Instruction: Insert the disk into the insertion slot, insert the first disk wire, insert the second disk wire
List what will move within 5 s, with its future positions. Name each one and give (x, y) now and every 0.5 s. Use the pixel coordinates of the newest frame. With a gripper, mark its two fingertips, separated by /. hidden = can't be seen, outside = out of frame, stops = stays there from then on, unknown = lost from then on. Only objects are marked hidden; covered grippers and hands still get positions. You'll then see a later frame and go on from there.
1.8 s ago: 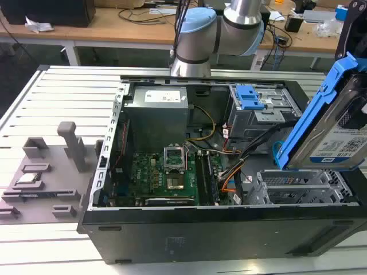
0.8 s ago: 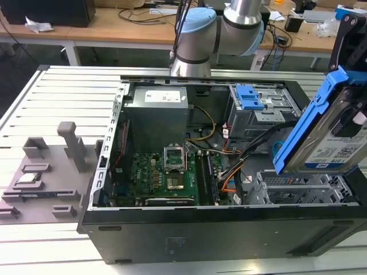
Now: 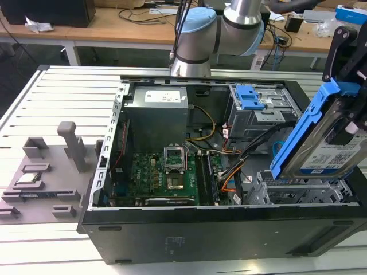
hard disk in blue caddy: (332, 133) (328, 137) (324, 142) (321, 146) (318, 149) (313, 155) (309, 160) (305, 165) (299, 172) (293, 180) (288, 187)
gripper: (335, 141)/(330, 131) (329, 145)/(325, 135) (324, 149)/(320, 140) (319, 152)/(315, 143) (315, 155)/(312, 146) (310, 161)/(307, 152) (306, 166)/(302, 157) (302, 170)/(299, 161) (301, 169)/(298, 161) (300, 167)/(298, 160) (299, 165)/(297, 160)

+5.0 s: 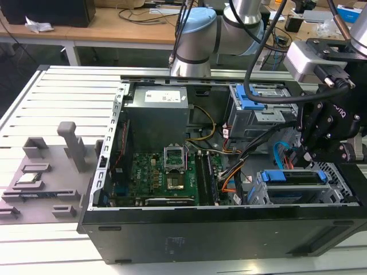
gripper: (299, 165)/(297, 160) (302, 165)/(300, 161) (309, 166)/(307, 161) (315, 164)/(312, 159) (308, 154)/(304, 148) (305, 152)/(301, 144) (304, 154)/(299, 145) (303, 156)/(297, 147) (302, 158)/(295, 148) (302, 159)/(295, 150) (302, 161)/(297, 153)

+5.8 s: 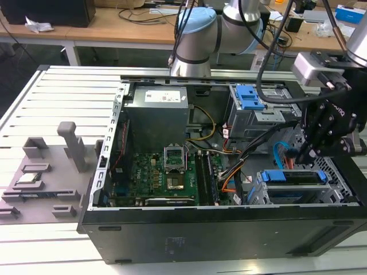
red and orange power wire with black plug: (294, 160) (296, 162) (297, 164) (299, 166) stops
gripper: (303, 163)/(300, 158) (306, 166)/(303, 162) (307, 169)/(304, 165) (308, 174)/(305, 169) (308, 174)/(305, 170) (307, 175)/(305, 170) (310, 172)/(306, 167) (315, 165)/(311, 158) (321, 156)/(317, 149) (323, 153)/(317, 143) (325, 154)/(317, 140)

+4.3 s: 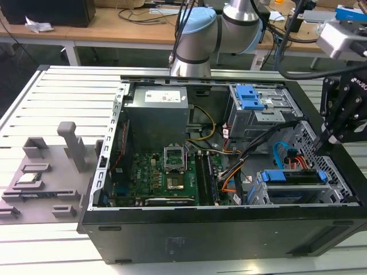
gripper: (323, 153)/(318, 144) (324, 154)/(317, 141) (324, 154)/(315, 138) (319, 153)/(309, 137) (311, 151)/(302, 136) (301, 153)/(293, 138) (294, 155)/(287, 139) (293, 157)/(285, 141) (291, 160)/(284, 146) (290, 159)/(285, 150) (289, 159)/(286, 154)

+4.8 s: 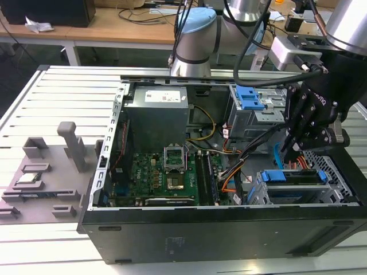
blue SATA data cable: (281, 153) (282, 155) (282, 156) (283, 158) stops
gripper: (288, 158)/(286, 152) (290, 161)/(287, 156) (291, 165)/(288, 160) (292, 169)/(289, 164) (294, 171)/(291, 166) stops

